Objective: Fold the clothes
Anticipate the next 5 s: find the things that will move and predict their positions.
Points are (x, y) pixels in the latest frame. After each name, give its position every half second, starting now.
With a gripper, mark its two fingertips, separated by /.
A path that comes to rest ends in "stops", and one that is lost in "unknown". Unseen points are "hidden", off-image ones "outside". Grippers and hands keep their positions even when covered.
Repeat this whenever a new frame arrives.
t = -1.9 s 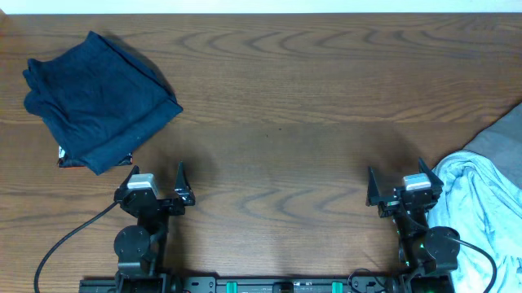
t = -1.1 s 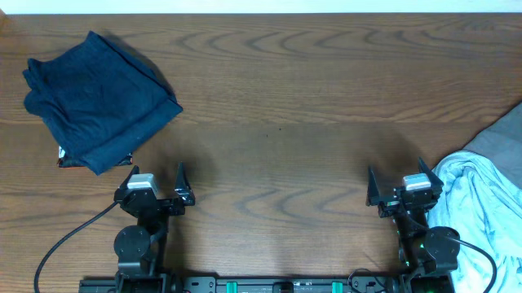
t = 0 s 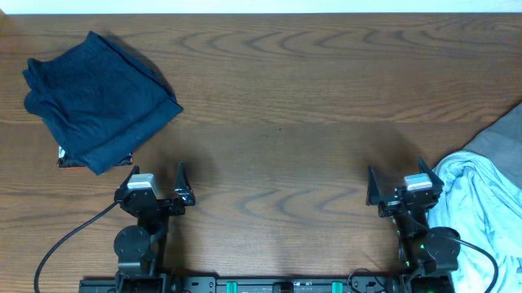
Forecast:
light blue t-shirt: (471, 220) (471, 220) (471, 220) (471, 220) (463, 217) (436, 194) (400, 183) (382, 181) (382, 181) (382, 180) (382, 177)
grey shorts: (506, 155) (506, 155) (506, 155) (506, 155) (506, 155) (506, 155) (475, 167) (460, 173) stops
robot's left gripper: (141, 167)/(183, 165) (139, 170)/(181, 165) (139, 166)/(182, 159) (141, 168)/(183, 161) (140, 163)/(183, 156) (140, 158)/(182, 151) (139, 150)/(182, 143) (144, 136)/(186, 130) (217, 126)/(249, 128) (268, 145)/(276, 147) (232, 94)/(233, 95)
robot's right gripper: (370, 167)/(416, 159) (384, 164)/(432, 160) (376, 167)/(420, 165) (386, 197)/(422, 205) (402, 188)/(402, 188) (346, 83)/(346, 83) (263, 91)/(263, 91) (303, 120)/(343, 112) (371, 135)/(415, 144) (374, 139)/(418, 148) (401, 146)/(445, 163)

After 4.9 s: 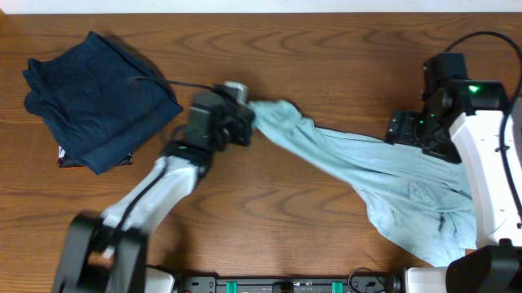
light blue t-shirt: (387, 177) (371, 174) (355, 171) (346, 168) (346, 168) (346, 168) (346, 168) (304, 110) (264, 52) (295, 85) (308, 100)
robot's left gripper: (252, 114)/(253, 114) (209, 94)/(210, 94) (210, 104)/(210, 104) (210, 106)/(210, 106) (209, 102)/(210, 102) (210, 107)/(210, 108) (210, 108)/(210, 108) (179, 52)/(180, 52) outside (164, 64)/(165, 64) (161, 72)/(163, 72)
robot's right gripper: (392, 140)/(436, 154) (389, 160)/(428, 178) (382, 145)/(410, 162) (393, 153)/(395, 155) (401, 128)/(409, 132) (387, 156)/(406, 166) (389, 158)/(389, 158) (440, 24)/(440, 24) outside (482, 53)/(482, 53) (480, 61)/(480, 61)

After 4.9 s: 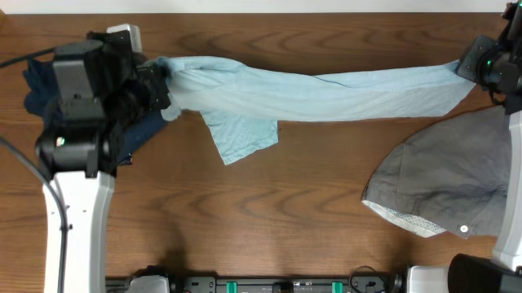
light blue t-shirt: (298, 98) (373, 116) (394, 129) (390, 137) (390, 137) (380, 132) (344, 118) (314, 122) (301, 102) (323, 45) (323, 36)
robot's left gripper: (163, 71)/(164, 71) (149, 83)/(150, 83) (198, 95)/(218, 97) (270, 143)/(295, 147) (300, 165)/(324, 172) (298, 158)/(298, 158) (190, 43)/(191, 43) (124, 54)/(126, 54) (174, 15)/(175, 15) outside (149, 52)/(150, 52)
robot's right gripper: (480, 61)/(480, 61) outside (509, 75)/(509, 75) (505, 78)/(505, 78) (504, 79)/(504, 79) (504, 81)/(504, 81) (502, 76)/(502, 76) (520, 71)/(520, 71) (450, 14)/(450, 14) outside (455, 52)/(455, 52)

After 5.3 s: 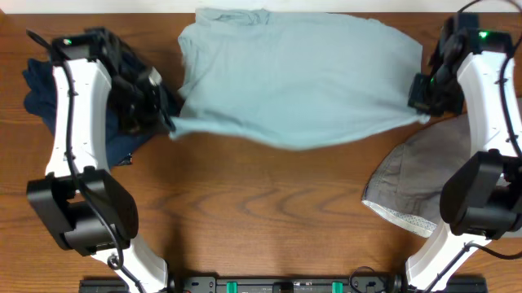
light blue t-shirt: (295, 78) (295, 99) (296, 101) (297, 102) (297, 102) (300, 104) stops
grey shorts: (460, 173) (460, 173) (460, 173) (460, 173) (460, 174) (465, 186) (466, 188) (466, 190) (473, 197) (478, 202) (478, 203)
robot's left gripper: (175, 135)/(176, 134) (193, 188)/(193, 187) (191, 164)/(191, 164) stops
robot's right gripper: (419, 118)/(419, 118) (426, 151)/(426, 151) (424, 139)/(428, 140) (420, 150)/(440, 156) (412, 178)/(412, 178) (479, 228)/(479, 228) (458, 175)/(459, 176) (440, 187)/(440, 187) (482, 233)/(482, 233) (440, 167)/(453, 183) (410, 189)/(422, 203)

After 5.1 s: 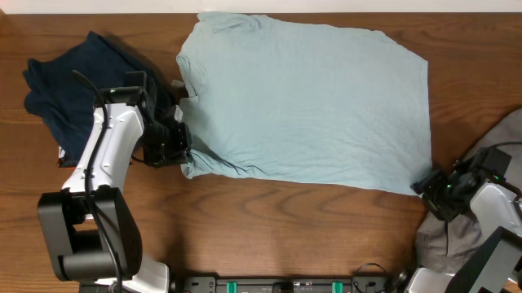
light blue t-shirt: (303, 106) (303, 106) (303, 106) (314, 106) (311, 108) (309, 108) (308, 107) (308, 107) (308, 107) (307, 111) (305, 124)
robot's left gripper: (191, 160)/(191, 160) (191, 160)/(191, 160) (191, 160)/(191, 160) (181, 155)/(182, 154) (172, 145)/(173, 145) (185, 105)/(186, 105) (199, 102)/(200, 102) (194, 111)/(206, 109) (195, 154)/(208, 149) (207, 168)/(211, 167) (185, 197)/(186, 197)
robot's right gripper: (413, 186)/(425, 201) (416, 182)/(428, 198) (418, 180)/(418, 180) (447, 170)/(447, 170) (462, 165)/(462, 165) (459, 136)/(459, 136) (435, 121)/(435, 121) (429, 110)/(444, 121) (425, 146)/(429, 149) (427, 154)/(427, 154) (440, 161)/(440, 161)

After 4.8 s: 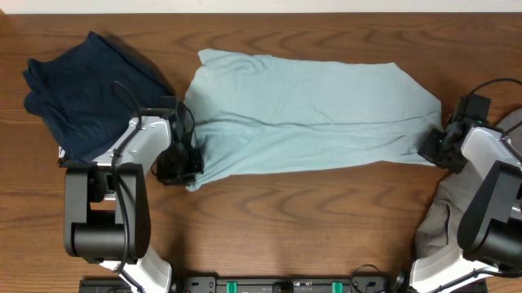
light blue t-shirt: (305, 116) (305, 136) stops
robot's left gripper: (193, 185)/(194, 185) (180, 200)/(181, 200) (168, 191)/(174, 190) (181, 100)/(204, 99) (205, 86)/(225, 85) (216, 89)/(234, 88) (210, 88)/(228, 87) (211, 90)/(228, 89) (212, 95)/(226, 94) (220, 94)/(224, 94) (220, 98)/(221, 98)
robot's right gripper: (433, 157)/(433, 157) (452, 167)/(452, 167) (452, 167)/(452, 167) (440, 118)/(460, 128) (410, 118)/(430, 125) (409, 118)/(429, 124) (410, 118)/(430, 125) (411, 118)/(430, 125) (412, 119)/(429, 125) (416, 120)/(426, 124) (413, 109)/(427, 113)

